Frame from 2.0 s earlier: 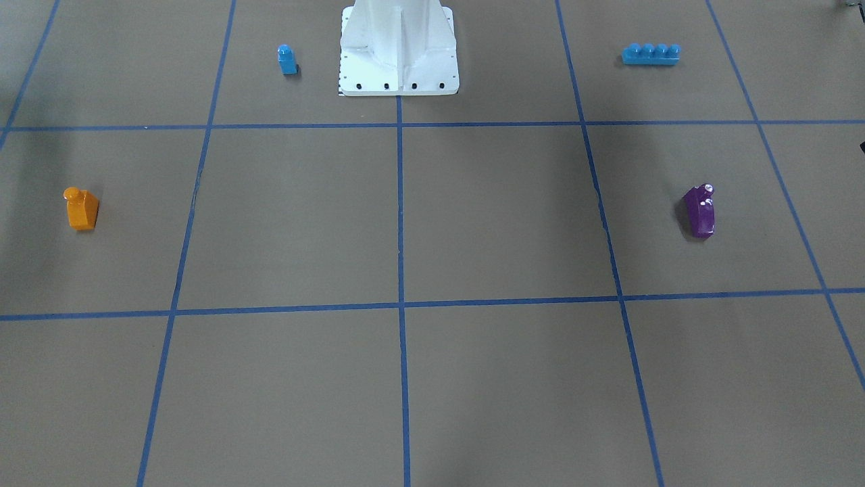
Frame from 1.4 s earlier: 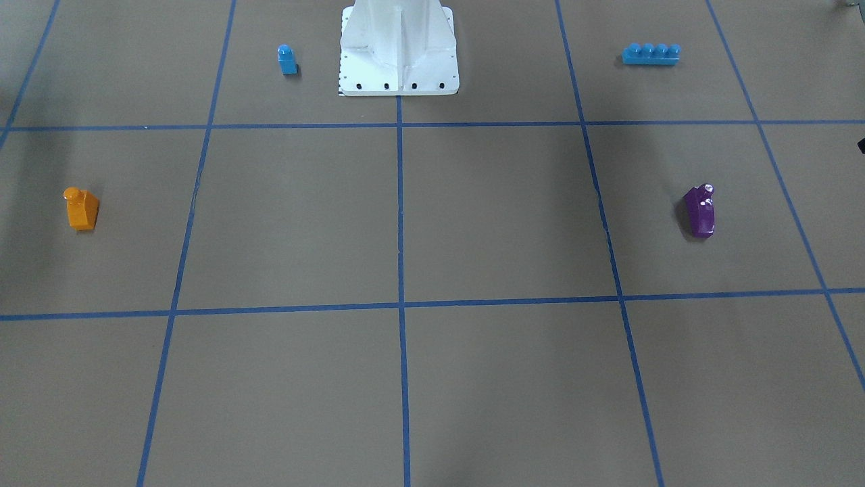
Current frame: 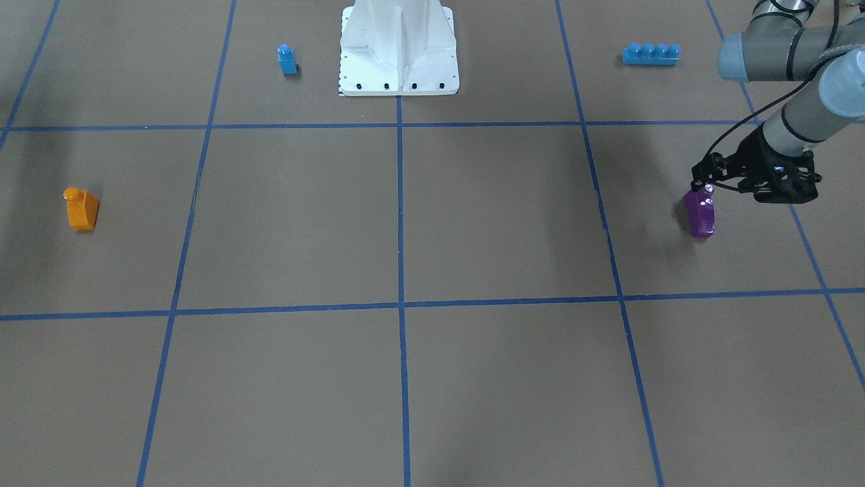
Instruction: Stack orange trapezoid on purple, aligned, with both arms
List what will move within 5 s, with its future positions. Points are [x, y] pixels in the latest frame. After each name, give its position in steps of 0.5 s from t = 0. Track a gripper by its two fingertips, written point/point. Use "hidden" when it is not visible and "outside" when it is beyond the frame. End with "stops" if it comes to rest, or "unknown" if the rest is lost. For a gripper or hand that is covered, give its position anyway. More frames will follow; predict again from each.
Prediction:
purple trapezoid block: [700, 211] [702, 211] [703, 211] [699, 210] [670, 209] [616, 208] [550, 205] [485, 201] [444, 205] [418, 212] [411, 213]
robot's left gripper: [738, 190]/[694, 188] [727, 194]/[684, 192] [720, 196]/[687, 195] [708, 196]/[692, 196] [685, 190]/[669, 190] [615, 190]/[599, 189] [532, 179]/[515, 178] [488, 177]/[471, 177] [444, 186]/[427, 186] [426, 195]/[409, 195] [412, 198]/[395, 198]

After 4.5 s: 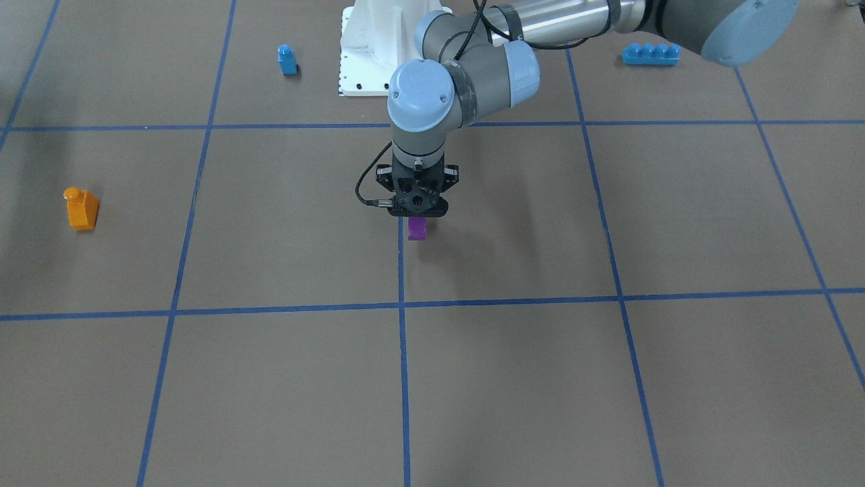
purple trapezoid block: [418, 212] [411, 213] [405, 213] stops
robot's left gripper: [426, 195]/[409, 195] [412, 198]/[395, 198] [409, 199]/[393, 199] [408, 196]/[392, 197] [408, 195]/[391, 195] [418, 192]/[373, 193] [431, 206]/[381, 207] [437, 210]/[386, 211] [440, 212]/[388, 214] [458, 213]/[406, 215] [523, 197]/[472, 197]
robot's right gripper: outside outside outside outside outside outside outside outside outside outside [9, 186]/outside

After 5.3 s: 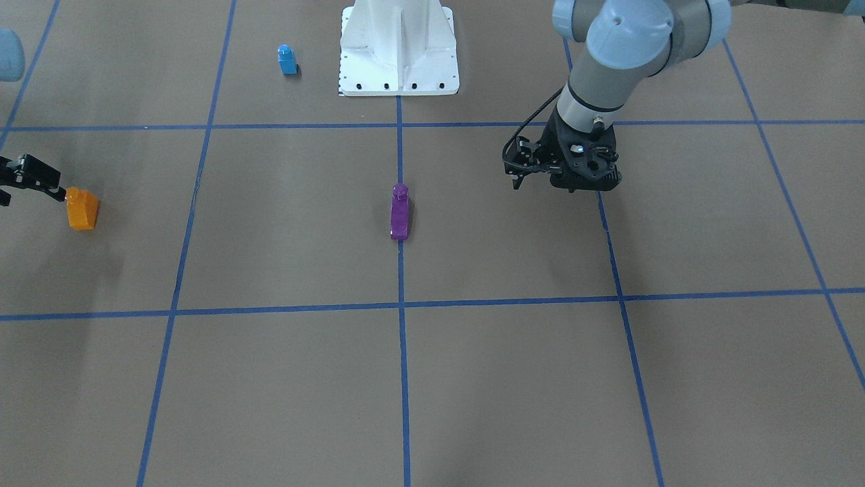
orange trapezoid block: [81, 210] [81, 210] [81, 210] [81, 210] [104, 214] [165, 211] [292, 197] [349, 189] [378, 184] [390, 186] [397, 190]
robot's left gripper: [567, 189]/[517, 185] [584, 184]/[533, 179] [585, 183]/[534, 178] [583, 182]/[532, 177] [602, 183]/[551, 181] [675, 183]/[623, 181] [734, 176]/[680, 177] stops
robot's right gripper: [60, 197]/[9, 201] [91, 203]/[43, 207] [105, 203]/[57, 206] [101, 205]/[58, 207] [99, 207]/[81, 209] [170, 217]/[152, 219] [307, 203]/[289, 204] [382, 183]/[365, 183] [393, 184]/[376, 183] [401, 186]/[384, 186] [407, 192]/[390, 192]

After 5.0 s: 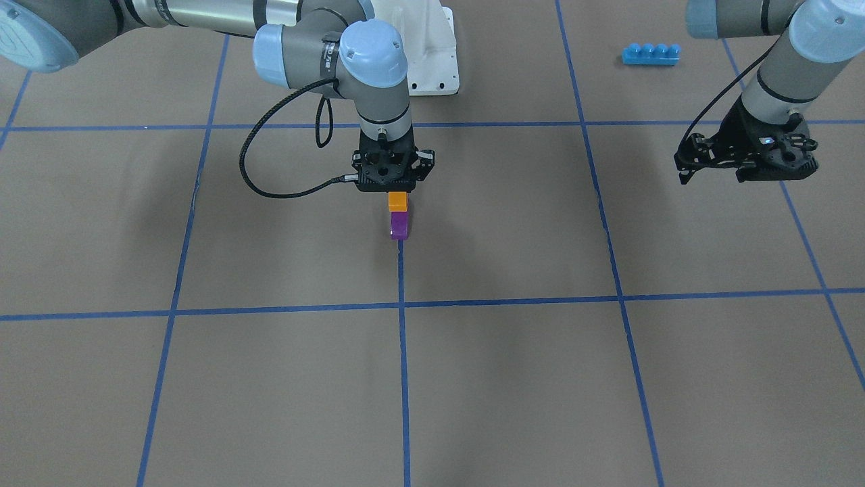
robot's left gripper: [737, 178]/[684, 180] [736, 178]/[683, 179] [736, 178]/[683, 179] [735, 178]/[682, 179] [733, 177]/[680, 178] [730, 176]/[678, 176] [730, 175]/[677, 176] [728, 174]/[676, 174] [741, 172]/[688, 167] [793, 174]/[738, 165] [802, 175]/[747, 164]
robot's right gripper: [407, 193]/[390, 193] [407, 192]/[390, 192] [405, 194]/[388, 195] [404, 196]/[388, 196] [404, 197]/[388, 197] [405, 196]/[388, 197] [416, 194]/[384, 195] [416, 180]/[369, 182] [311, 181]/[259, 182] [145, 204]/[86, 207] [35, 219]/outside

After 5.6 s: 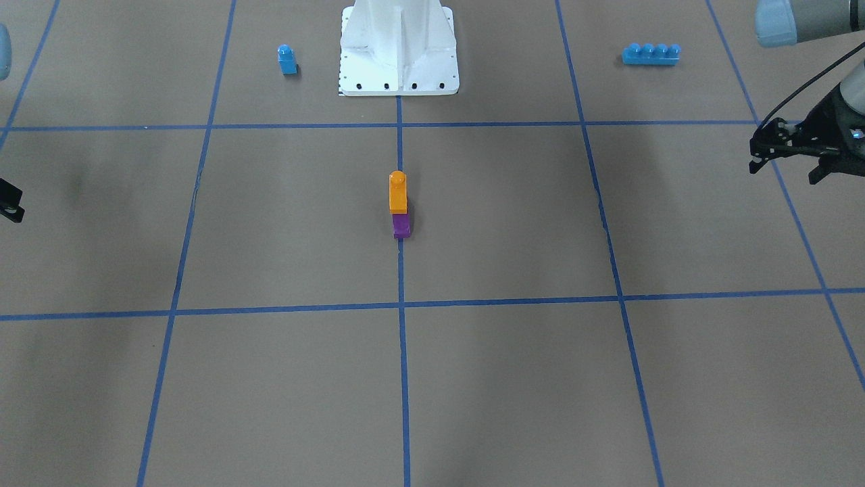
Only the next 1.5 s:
robot's left gripper: [812, 179]/[756, 169] [852, 167]/[798, 156] outside/[832, 151] outside/[841, 171]
robot's right gripper: [17, 216]/outside outside outside outside

